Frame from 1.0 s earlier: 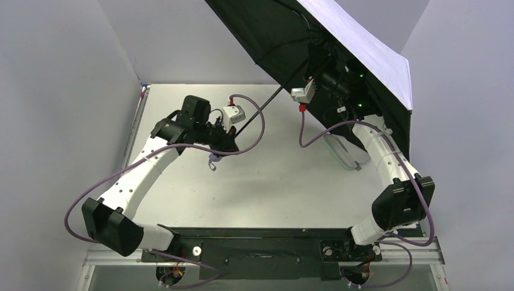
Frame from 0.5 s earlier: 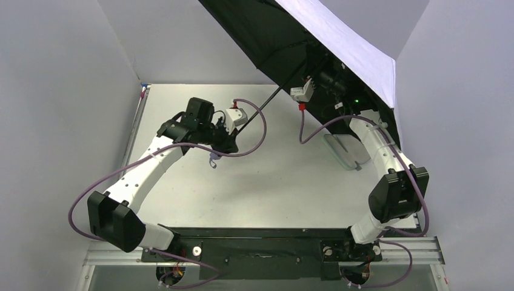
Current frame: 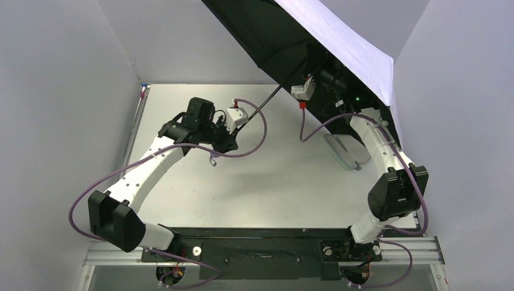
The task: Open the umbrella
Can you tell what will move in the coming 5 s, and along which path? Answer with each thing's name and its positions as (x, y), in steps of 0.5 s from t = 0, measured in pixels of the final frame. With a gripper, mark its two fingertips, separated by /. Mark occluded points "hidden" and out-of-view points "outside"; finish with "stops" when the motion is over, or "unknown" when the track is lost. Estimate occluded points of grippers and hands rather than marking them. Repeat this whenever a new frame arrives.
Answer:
lavender umbrella with black lining: (319, 61) (335, 65) (332, 71) (324, 75) (328, 82) (321, 82) (265, 64) (243, 76) (250, 105) (249, 117) (249, 117)
robot's left gripper: (236, 149)/(236, 149) (246, 151)/(246, 152) (244, 158)/(244, 158) (242, 163)/(242, 163) (242, 163)/(242, 163) (243, 159)/(243, 159) (227, 151)/(227, 151) (230, 171)/(230, 171) (223, 174)/(234, 180) (210, 167)/(228, 183) (172, 163)/(192, 175)
robot's right gripper: (311, 46)/(310, 44) (325, 52)/(324, 48) (327, 63)/(325, 55) (319, 72)/(315, 63) (311, 80)/(308, 72) (311, 84)/(308, 75) (317, 111)/(316, 100) (322, 122)/(321, 111) (321, 149)/(320, 138) (315, 179)/(316, 164) (336, 182)/(344, 166)

